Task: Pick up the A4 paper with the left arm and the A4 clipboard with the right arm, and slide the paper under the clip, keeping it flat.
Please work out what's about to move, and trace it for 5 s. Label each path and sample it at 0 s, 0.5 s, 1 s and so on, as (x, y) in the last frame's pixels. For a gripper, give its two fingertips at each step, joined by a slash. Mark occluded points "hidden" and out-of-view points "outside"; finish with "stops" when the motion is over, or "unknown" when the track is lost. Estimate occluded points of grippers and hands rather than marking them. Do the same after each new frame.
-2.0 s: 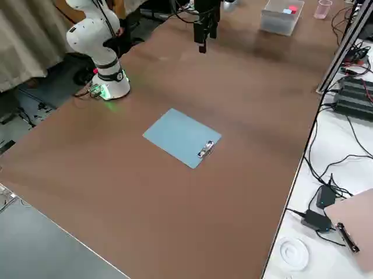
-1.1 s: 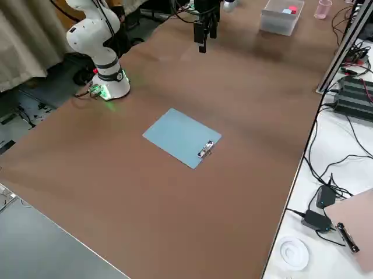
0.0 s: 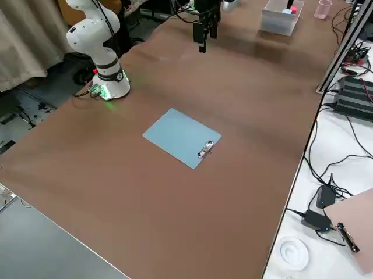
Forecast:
white A4 paper sheet: (277, 22) (277, 22) (277, 22) (278, 20) (283, 12) (286, 5) (284, 3) (283, 2) stops
left gripper: (202, 52)/(213, 38) (199, 67)/(215, 55) (196, 82)/(217, 73) (195, 98)/(219, 92) (199, 118)/(221, 118) (202, 134)/(222, 139) (201, 139)/(220, 143) (200, 144)/(217, 148) (200, 148)/(215, 152) (202, 151)/(213, 155) (206, 151)/(212, 153)
right gripper: (280, 0)/(288, 9) (278, 6)/(285, 12) (277, 12)/(281, 15) (276, 16)/(279, 17) outside outside outside outside outside outside outside

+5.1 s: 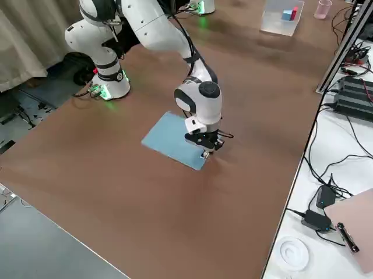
light blue clipboard: (182, 140) (185, 128) (191, 114) (207, 94) (221, 75) (232, 59) (236, 58) (236, 57) (235, 59) (234, 62) (236, 64)
left gripper: (207, 151)/(212, 153) (208, 146)/(213, 148) (213, 138)/(217, 139) (231, 117)/(235, 118) (244, 94)/(248, 95) (254, 74)/(257, 75) (258, 67)/(262, 67) (258, 67)/(261, 66) (257, 66)/(264, 65) (255, 65)/(270, 64) (255, 65)/(272, 61)

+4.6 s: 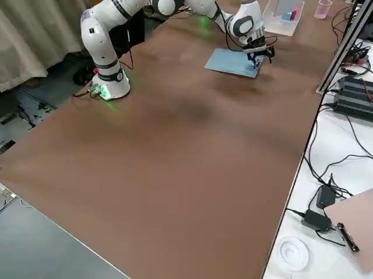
white A4 paper sheet: (286, 2) (282, 4) (278, 5) (268, 18) (256, 33) (248, 43) (246, 47) (244, 51) (244, 54) (247, 55) (247, 57)
left gripper: (255, 65)/(271, 63) (255, 65)/(272, 61) (255, 64)/(273, 58) (240, 57)/(256, 49) (221, 48)/(236, 37) (209, 43)/(223, 31) (207, 43)/(221, 30) (205, 43)/(219, 29) stops
right gripper: outside outside outside outside outside (249, 24)/(250, 24) (244, 28)/(246, 28) (239, 32)/(241, 32) (237, 35)/(239, 35) (240, 35)/(242, 35) (241, 37)/(243, 37)

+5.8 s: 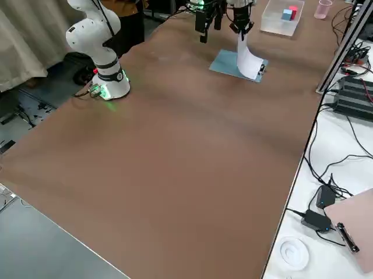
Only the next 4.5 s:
white A4 paper sheet: (248, 60) (244, 61) (240, 62) (235, 63) stops
right gripper: (242, 40)/(244, 40) (247, 29)/(254, 29) (252, 18)/(265, 17) (257, 6)/(275, 6) outside outside outside outside outside outside

